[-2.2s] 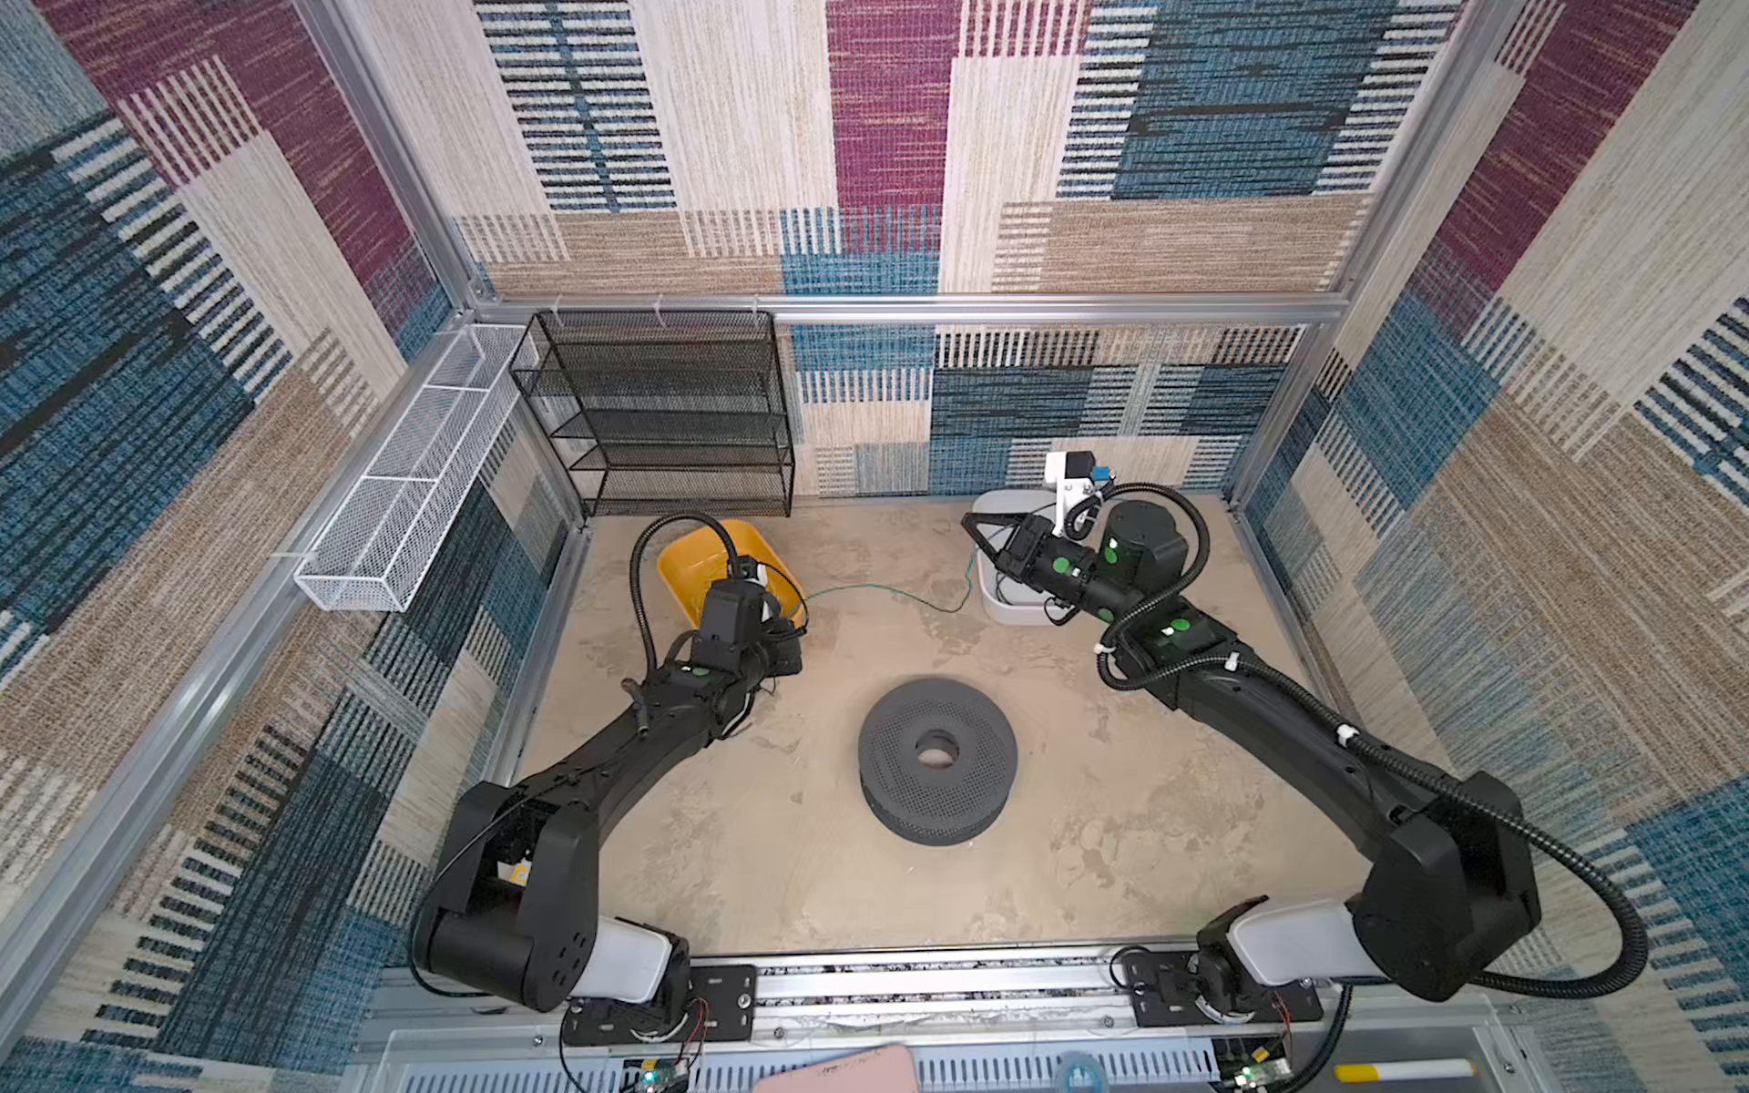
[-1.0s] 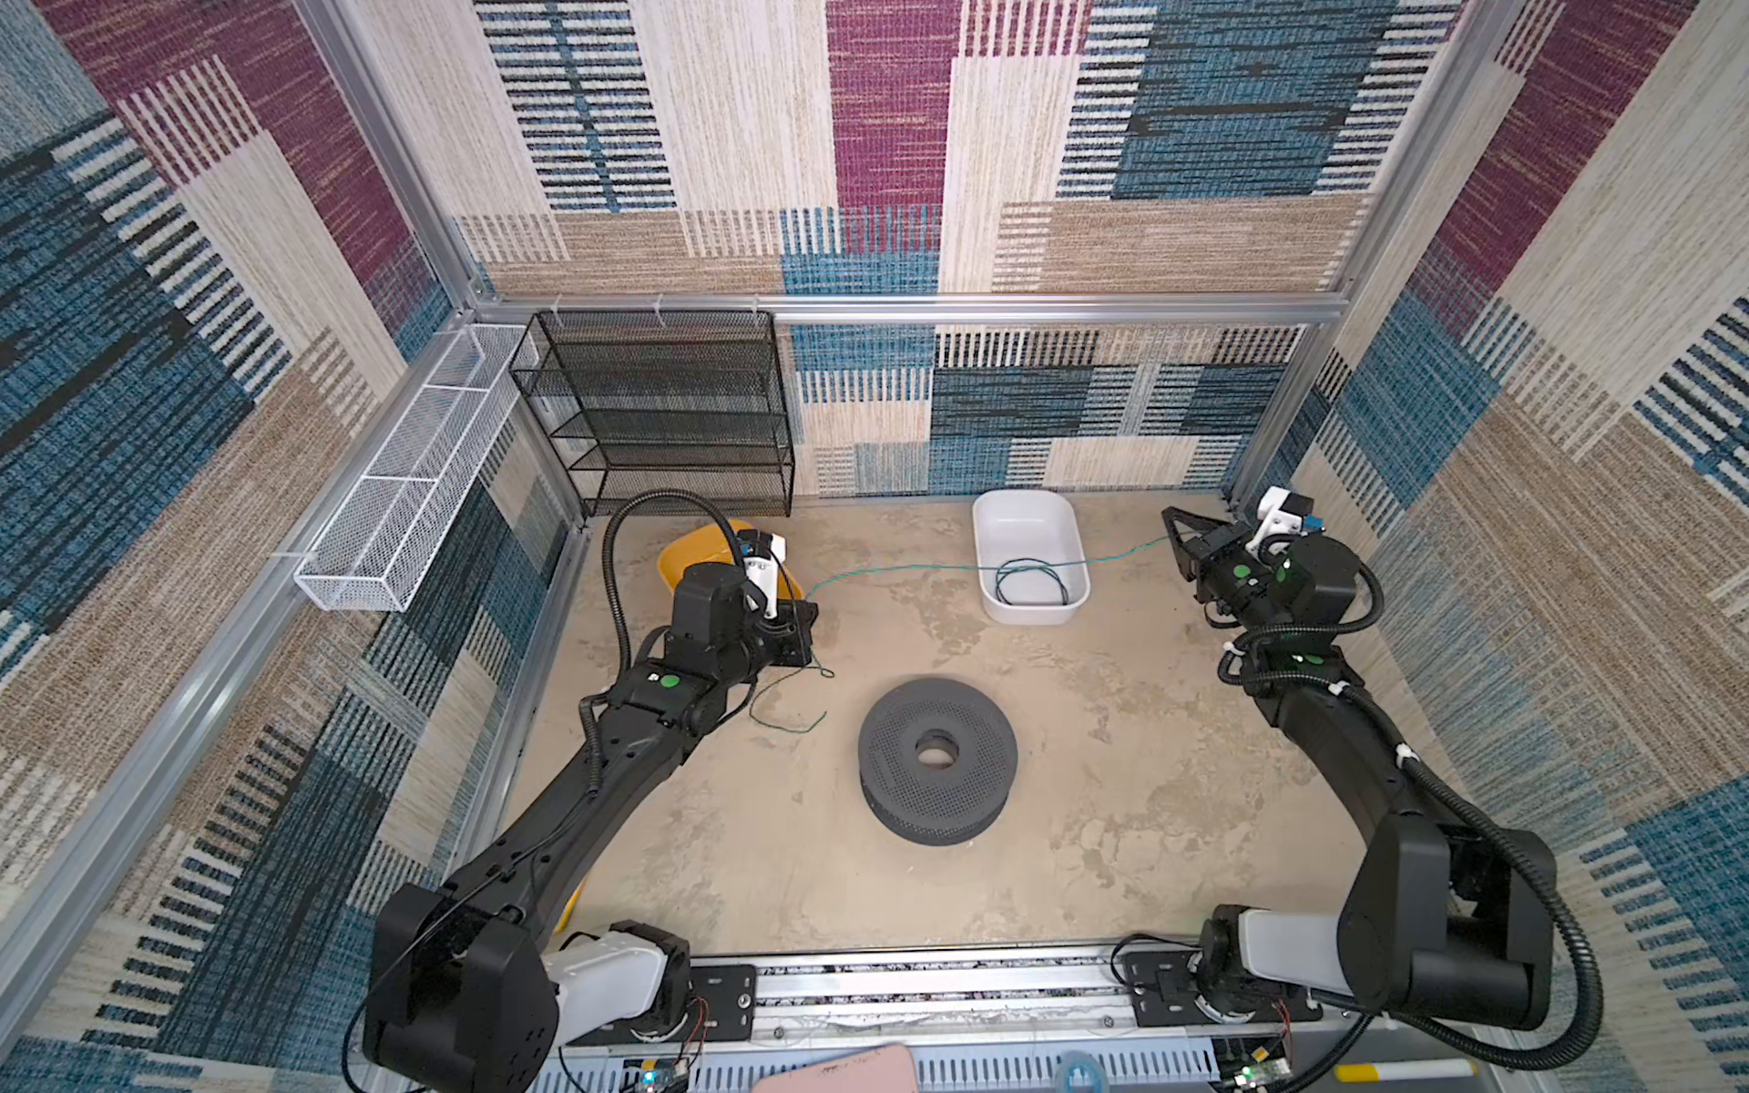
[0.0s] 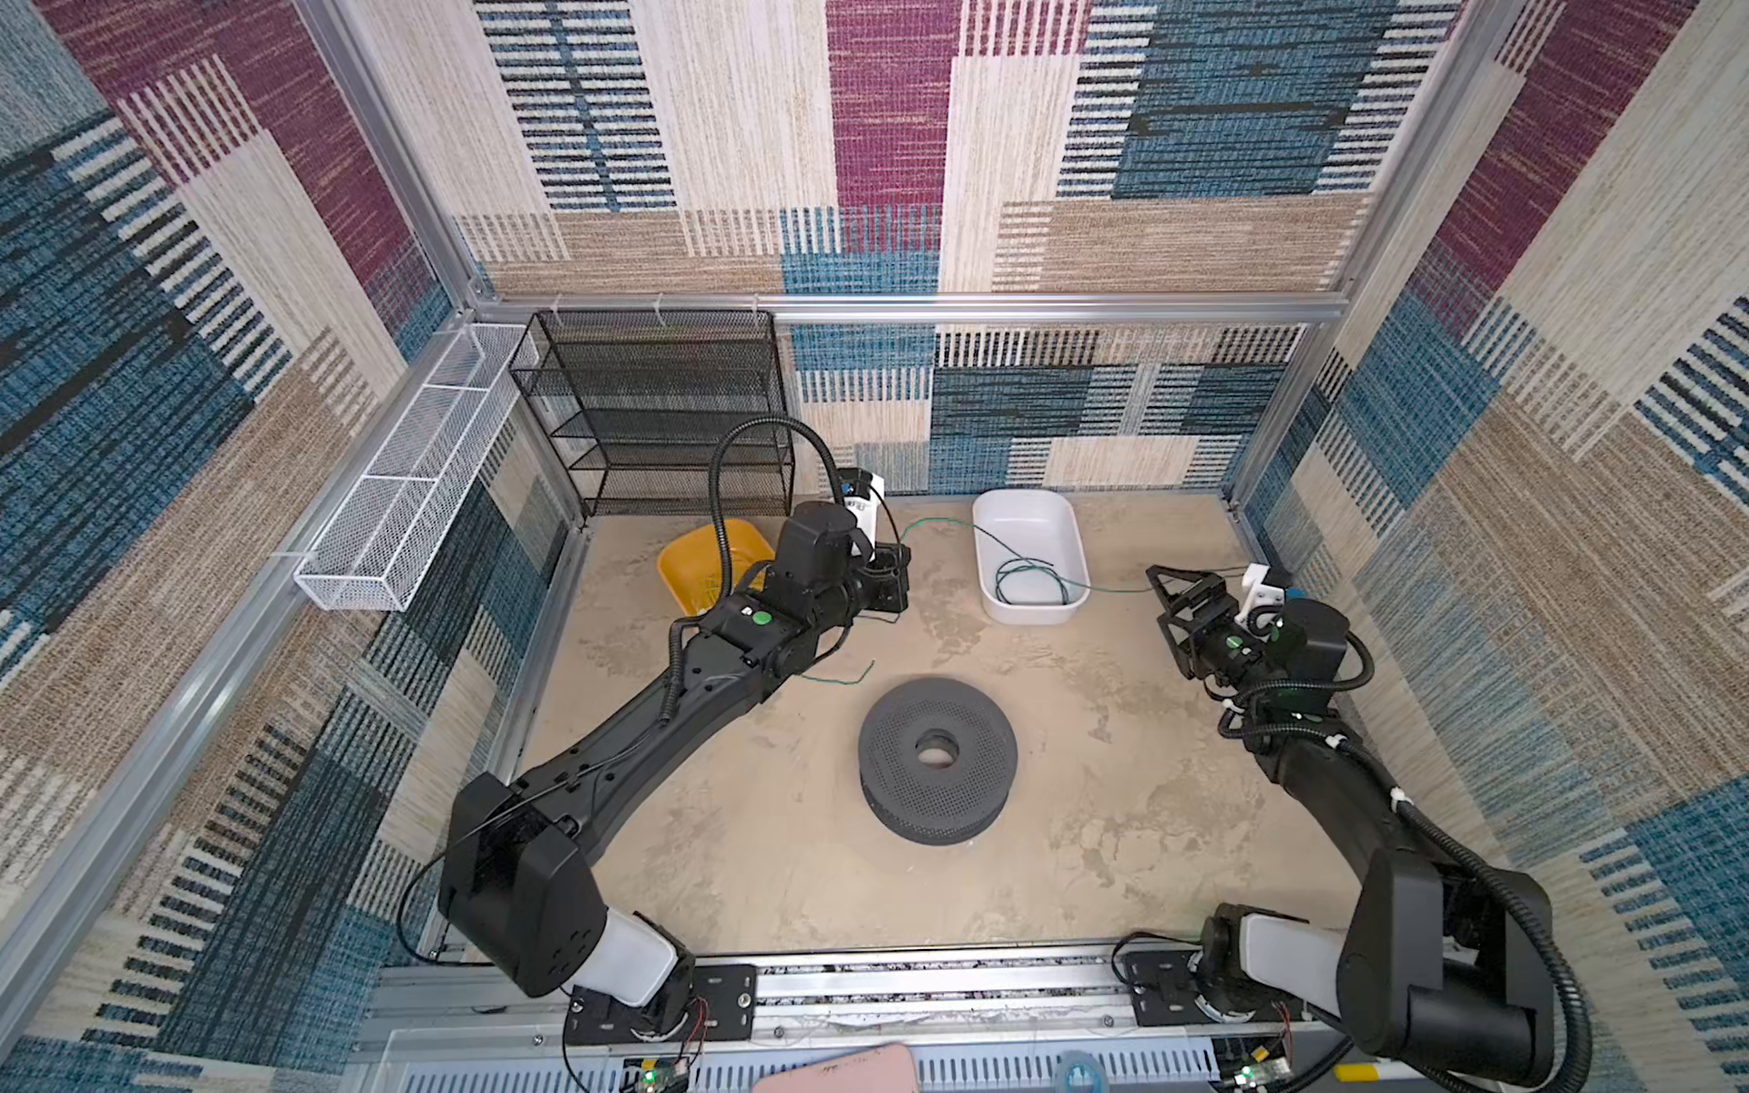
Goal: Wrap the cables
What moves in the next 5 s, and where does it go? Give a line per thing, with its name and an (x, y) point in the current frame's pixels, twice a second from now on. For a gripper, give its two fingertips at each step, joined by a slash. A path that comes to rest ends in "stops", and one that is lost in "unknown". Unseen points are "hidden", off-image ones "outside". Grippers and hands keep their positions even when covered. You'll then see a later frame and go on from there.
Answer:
thin green cable: (978, 546) (996, 570) (1013, 582) (1021, 578) (1044, 601) (1080, 611) (1083, 574) (1077, 526) (1071, 478) (1092, 511) (1111, 546)
robot's left gripper: (909, 555)/(910, 555) (953, 539)/(954, 539) (971, 542)/(972, 542) (963, 544)/(979, 546) (832, 611)/(887, 614) (900, 649)/(926, 647) (906, 638)/(908, 638) (909, 670)/(910, 671) (935, 684)/(936, 684) (958, 699)/(959, 699) (974, 717)/(975, 718)
robot's right gripper: (1149, 570)/(1158, 615) (1005, 583)/(1019, 586) (942, 598)/(964, 584) (950, 587)/(952, 586) (989, 579)/(991, 579) (995, 576)/(997, 576) (997, 568)/(999, 568) (1052, 498)/(1053, 498) (1095, 426)/(1096, 426) (1112, 436)/(1114, 437) (1122, 475)/(1159, 495)

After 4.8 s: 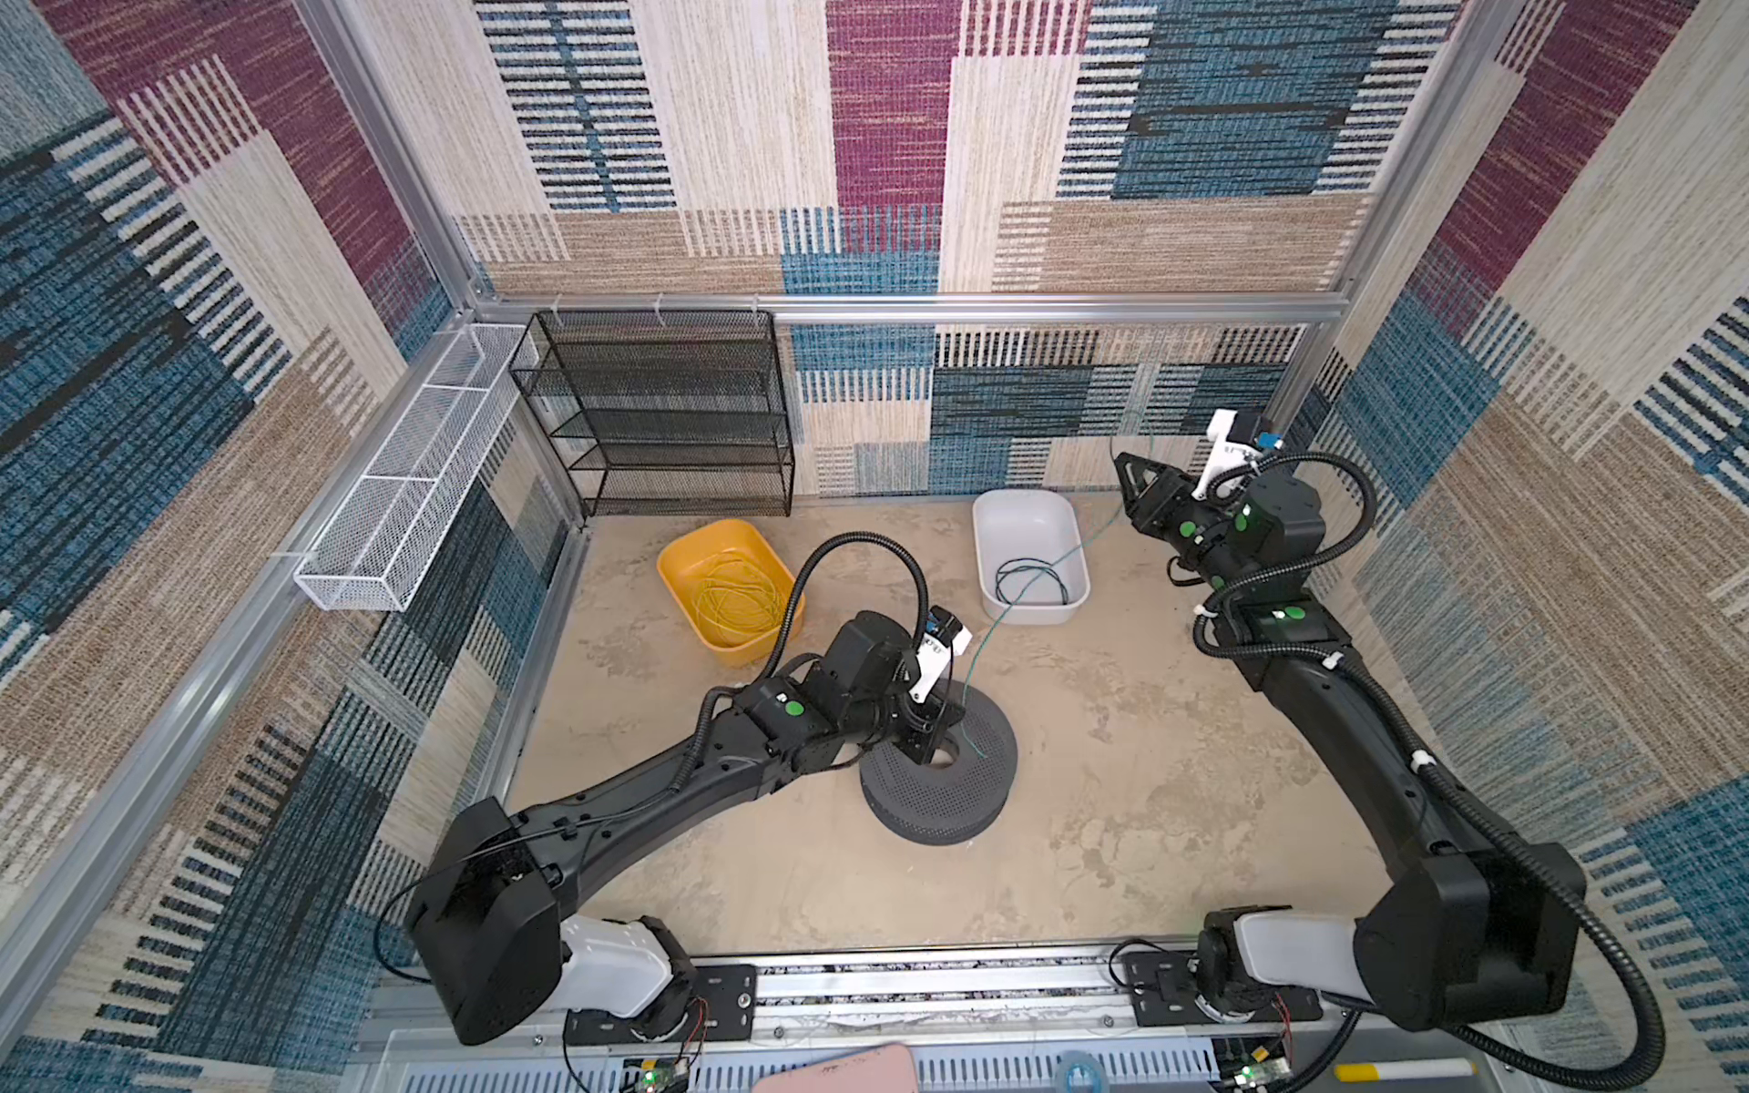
thin green cable: (1104, 530) (1120, 571) (1114, 569) (1107, 567) (1111, 559) stops
robot's left gripper: (963, 714)/(964, 715) (988, 707)/(989, 707) (945, 671)/(946, 672) (938, 670)/(939, 670) (941, 665)/(942, 666) (943, 653)/(944, 653) (946, 653)/(947, 654) (948, 660)/(949, 660) (947, 668)/(948, 668) (942, 669)/(943, 670) (848, 681)/(897, 689)
robot's right gripper: (1118, 458)/(1133, 464) (1136, 503)/(1181, 530) (1123, 554)/(1166, 591) (1105, 566)/(1135, 596) (1112, 572)/(1140, 588) (1136, 544)/(1156, 553) (993, 634)/(1007, 631) (952, 635)/(958, 634) stops

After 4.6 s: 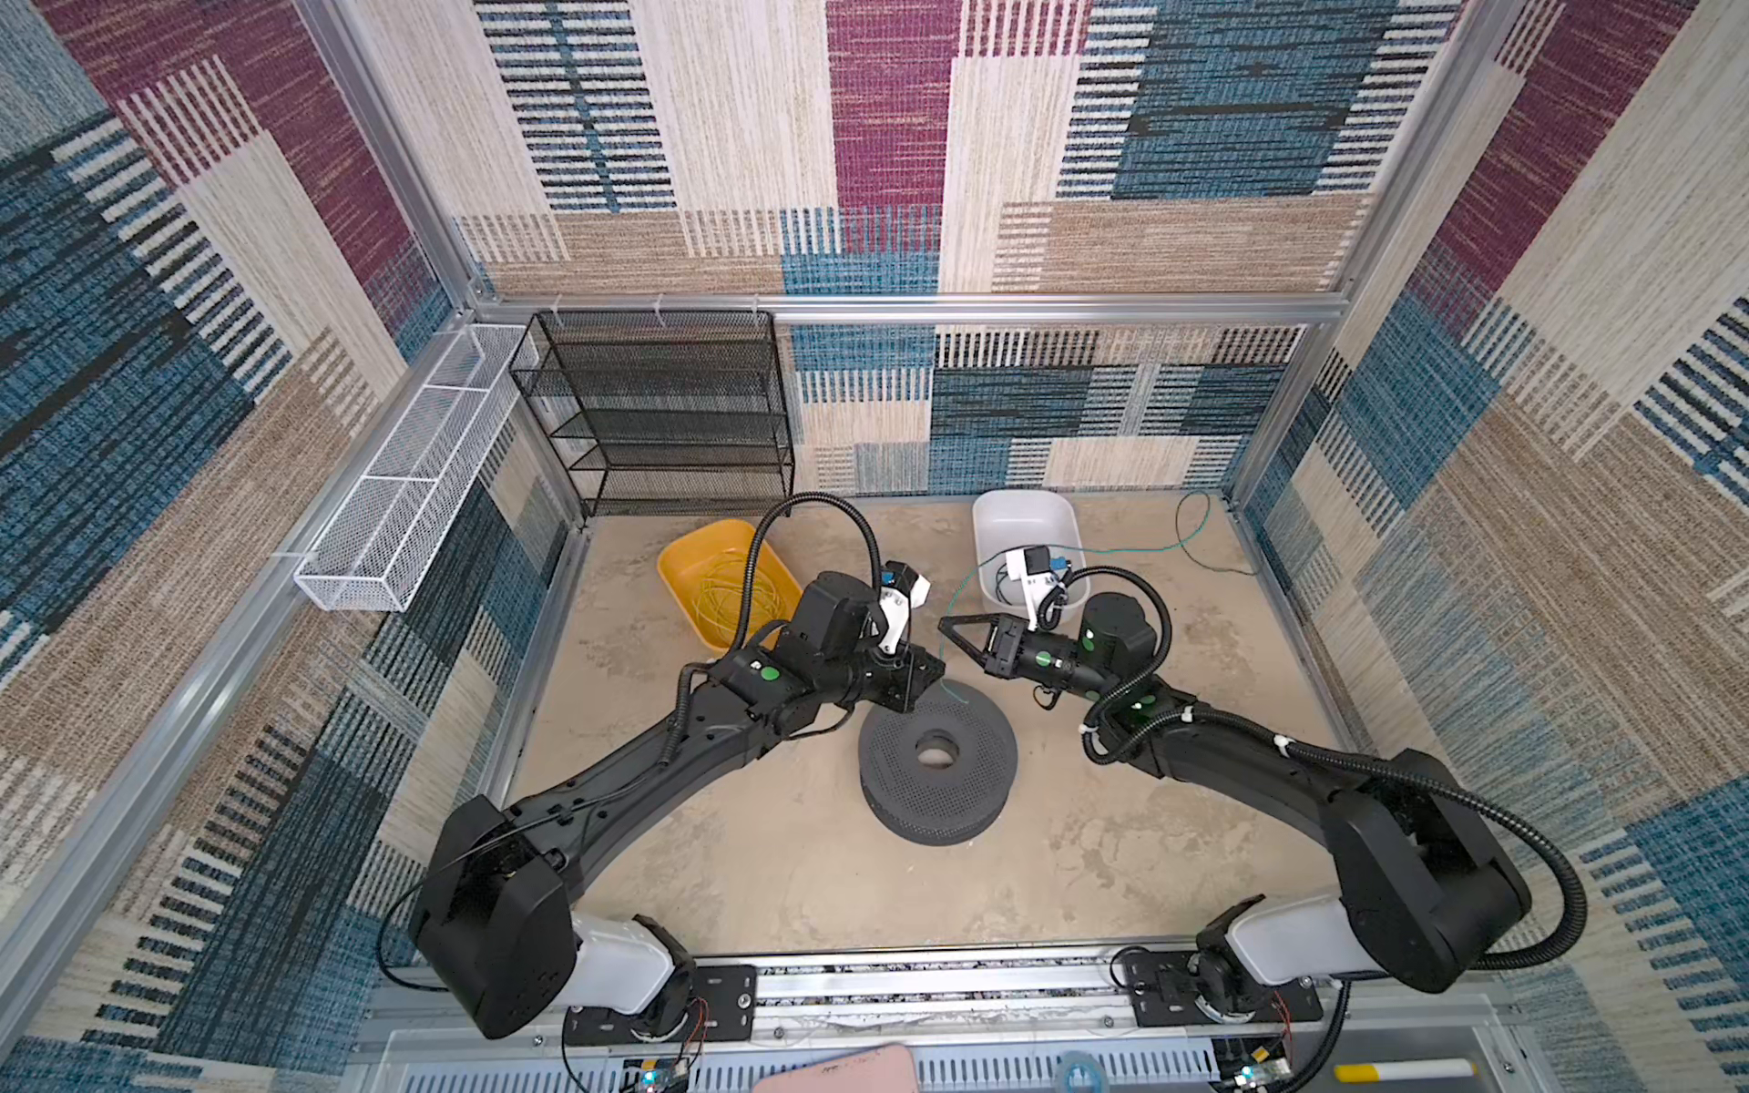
thin green cable: (1120, 555) (1120, 559) (1120, 563) (1120, 566) (1120, 566) (1123, 563) (1147, 561) (1177, 558) (1189, 557) (1183, 557) (1162, 558)
dark grey spool: (937, 757) (937, 757) (937, 757) (937, 757) (942, 755) (927, 726) (916, 698) (906, 672) stops
robot's left gripper: (938, 668)/(945, 671) (829, 702)/(876, 703) (824, 753)/(862, 742) (848, 759)/(876, 747) (875, 748)/(885, 742) (884, 713)/(886, 713) (872, 656)/(874, 655) (912, 649)/(915, 649) (932, 654)/(934, 655) (931, 652)/(949, 654) (918, 635)/(957, 640)
robot's right gripper: (943, 622)/(943, 622) (955, 628)/(956, 628) (956, 638)/(957, 638) (958, 643)/(958, 643) (959, 645)/(960, 645) (965, 639)/(966, 639) (987, 617)/(988, 617) (1018, 611)/(1019, 611) (1024, 616)/(1024, 617) (1021, 619)/(1022, 619) (1006, 622)/(1007, 623)

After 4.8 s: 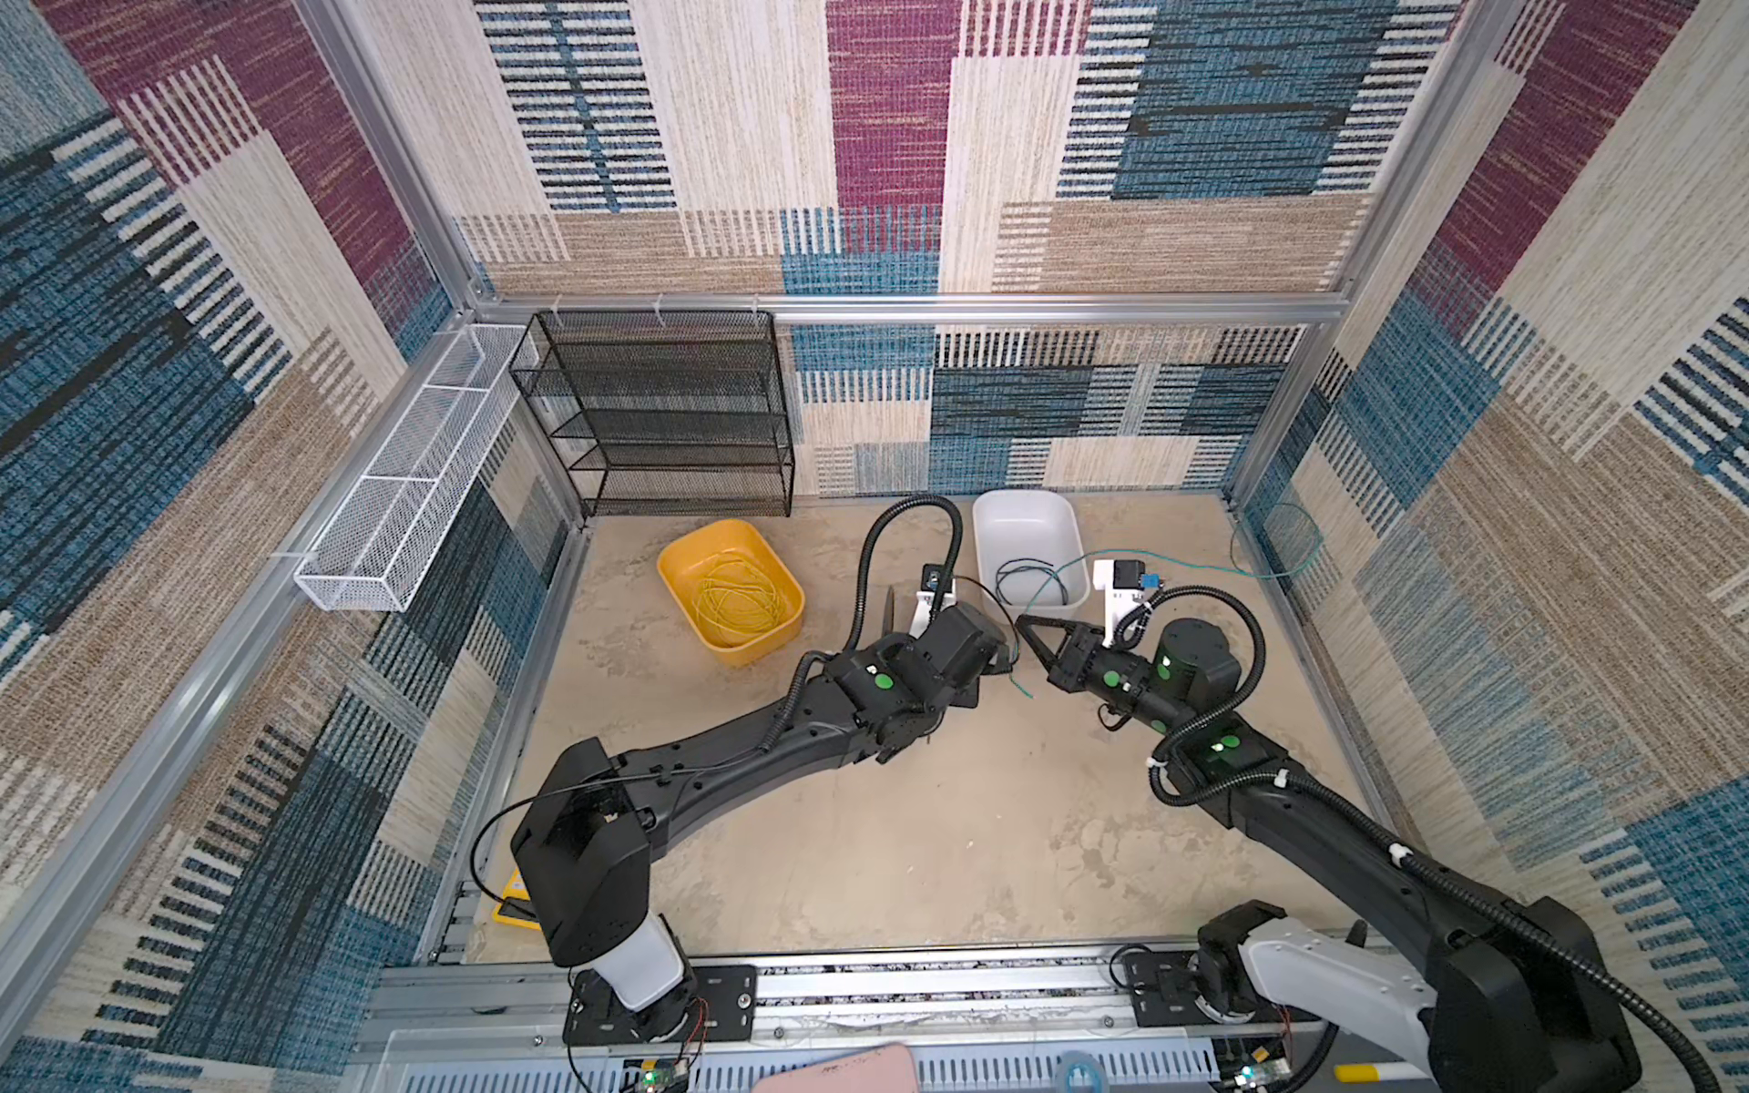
thin green cable: (1175, 557) (1143, 558) (1111, 559) (1079, 560) (1072, 557) (1076, 557) (1077, 557) (1079, 557) (1082, 563) (1085, 570) (1088, 577)
robot's left gripper: (927, 649)/(964, 653) (844, 696)/(891, 702) (866, 728)/(906, 735) (874, 717)/(913, 727) (843, 700)/(881, 707) (864, 673)/(902, 677) (867, 659)/(905, 661) (868, 661)/(900, 662) (873, 664)/(901, 665) stops
robot's right gripper: (1018, 621)/(1019, 621) (946, 612)/(946, 612) (896, 600)/(896, 600) (888, 609)/(888, 609) stops

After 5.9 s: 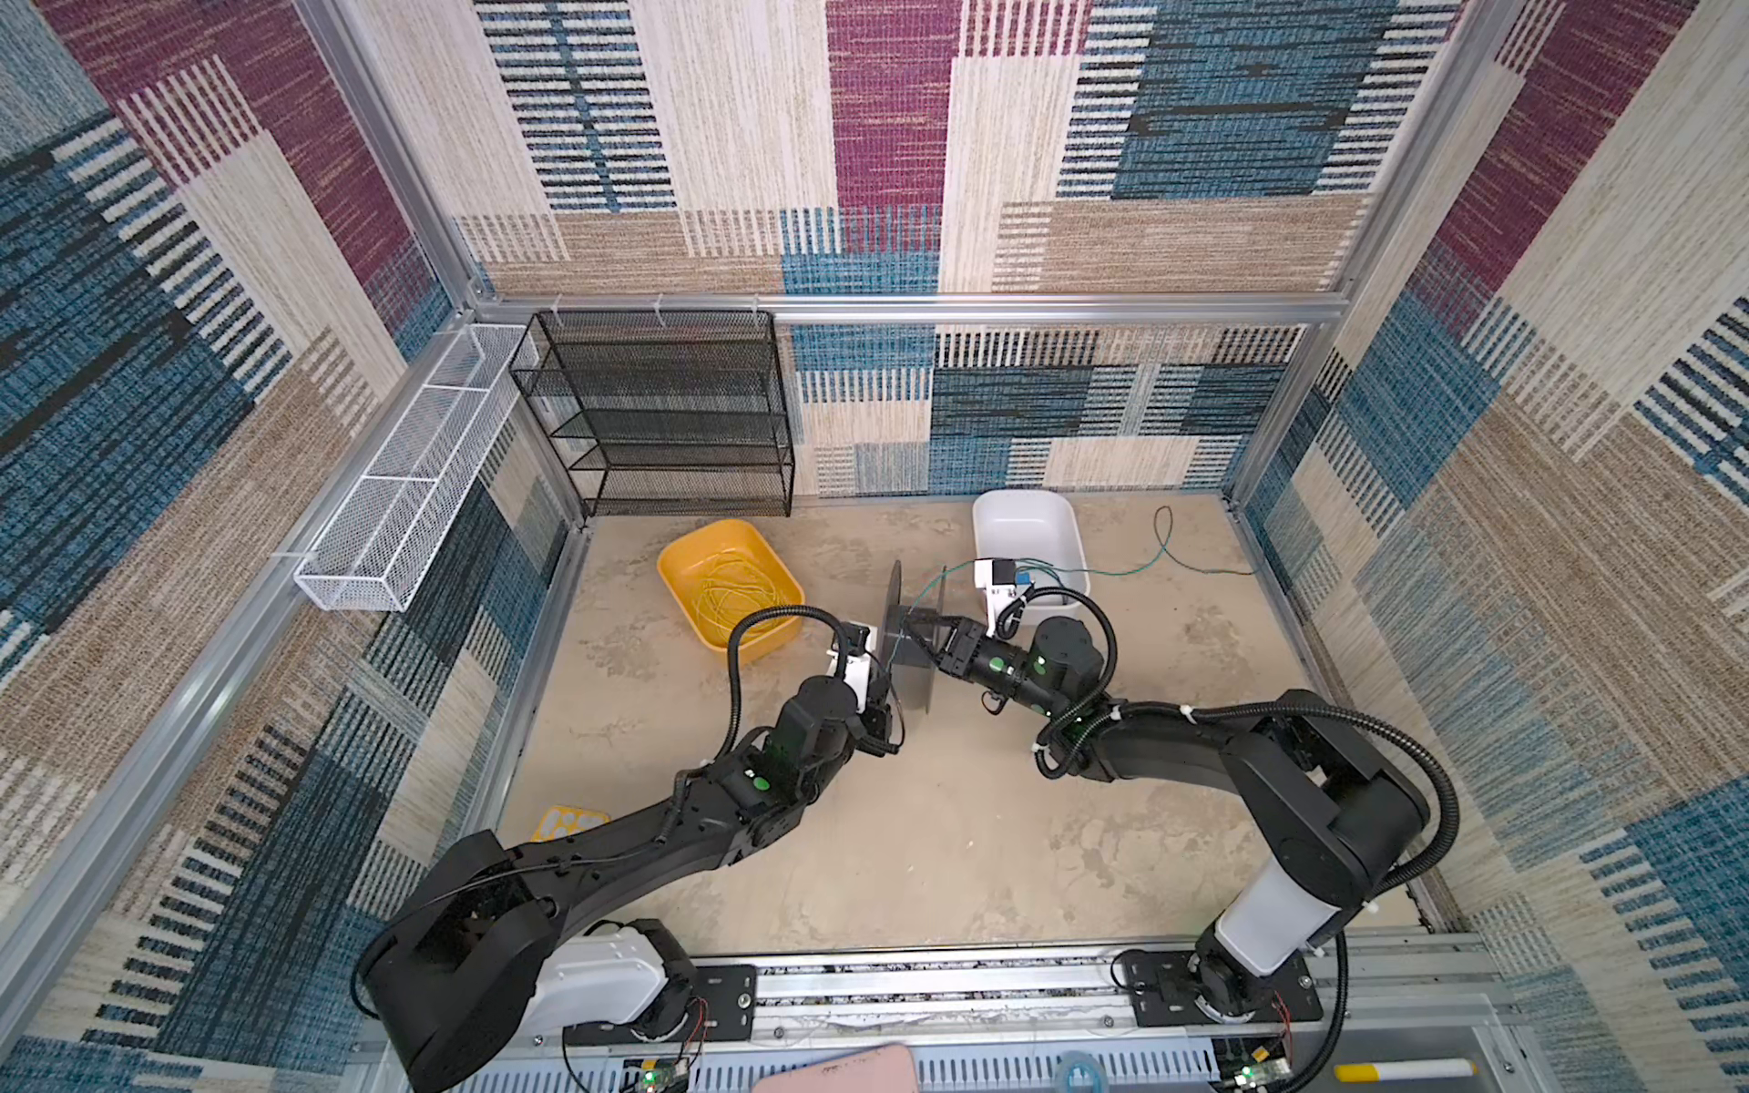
thin green cable: (1099, 571) (1104, 563) (1131, 552) (1148, 552) (1142, 548) (1133, 545) (1130, 555) (1127, 564) (1126, 563) (1126, 552) (1123, 541)
dark grey spool: (915, 637) (921, 593) (926, 568) (922, 549) (928, 581) (935, 635) (936, 650) (937, 666) stops
robot's left gripper: (872, 672)/(889, 678) (871, 668)/(897, 677) (863, 536)/(914, 545) (898, 522)/(922, 528) (899, 549)/(900, 550) (907, 637)/(909, 637) (910, 654)/(912, 655) (907, 664)/(923, 671) (925, 647)/(941, 656) stops
robot's right gripper: (902, 621)/(903, 622) (915, 606)/(915, 606) (965, 582)/(965, 582) (1001, 586)/(1002, 586) (985, 573)/(986, 574) (954, 568)/(954, 568) (944, 576)/(944, 577) (949, 599)/(949, 599) (956, 599)/(956, 599) (964, 582)/(964, 583) (948, 569)/(948, 569)

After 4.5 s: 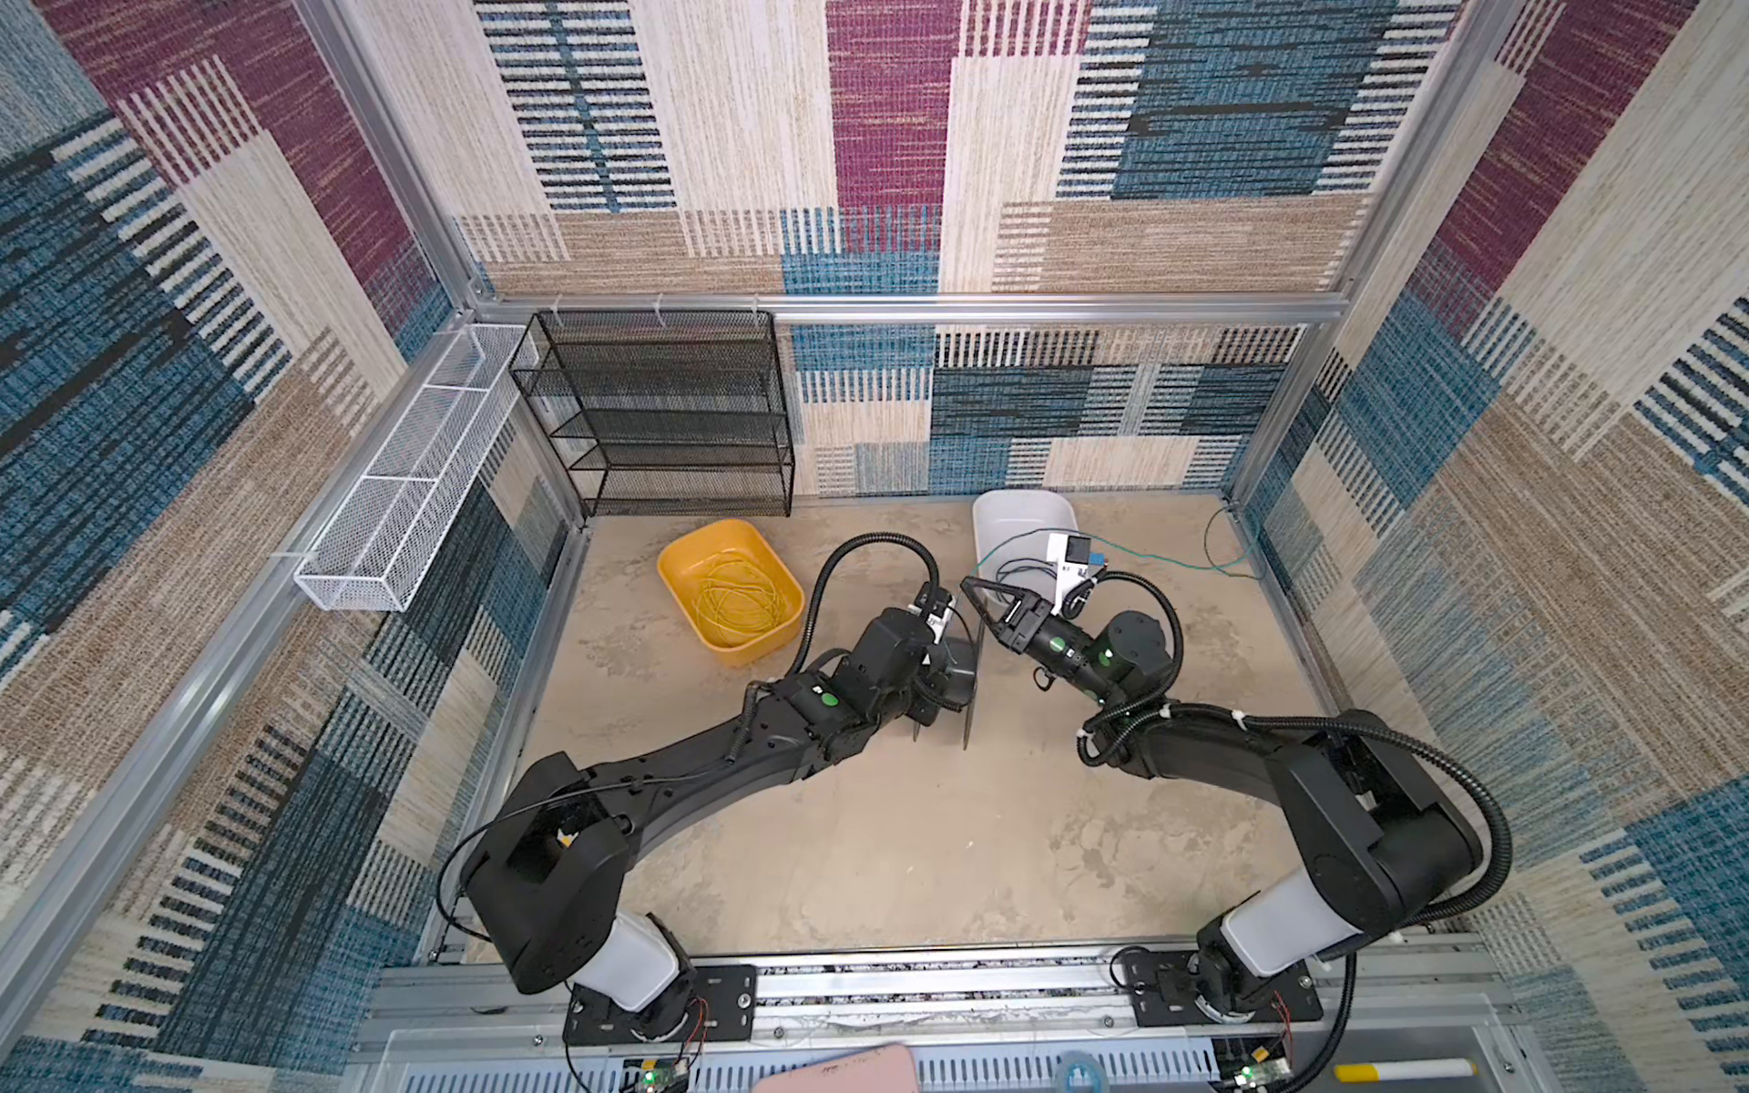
thin green cable: (1126, 552) (1123, 541) (1123, 548) (1123, 549) (1123, 563) (1114, 572) (1090, 565) (1046, 546) (1014, 533) (997, 522) (1003, 514)
dark grey spool: (946, 672) (946, 672) (941, 674) (937, 675) (933, 675) (923, 681) (904, 678) (872, 668) (833, 649) (810, 638) (813, 641)
robot's left gripper: (924, 655)/(942, 665) (921, 654)/(941, 666) (916, 651)/(950, 671) (920, 642)/(954, 658) (920, 639)/(937, 647) (918, 646)/(921, 648) (900, 649)/(904, 650) (850, 621)/(853, 622) (805, 609)/(809, 610) (783, 589)/(786, 590) (781, 593)/(785, 593)
robot's right gripper: (964, 582)/(964, 583) (948, 569)/(948, 569) (948, 580)/(948, 580) (948, 585)/(948, 585) (945, 597)/(945, 597) (942, 597)/(942, 598) (945, 586)/(948, 593) (983, 614)/(1002, 619) (1125, 509)/(1164, 520) (1172, 554)/(1227, 570) (1151, 564)/(1180, 595)

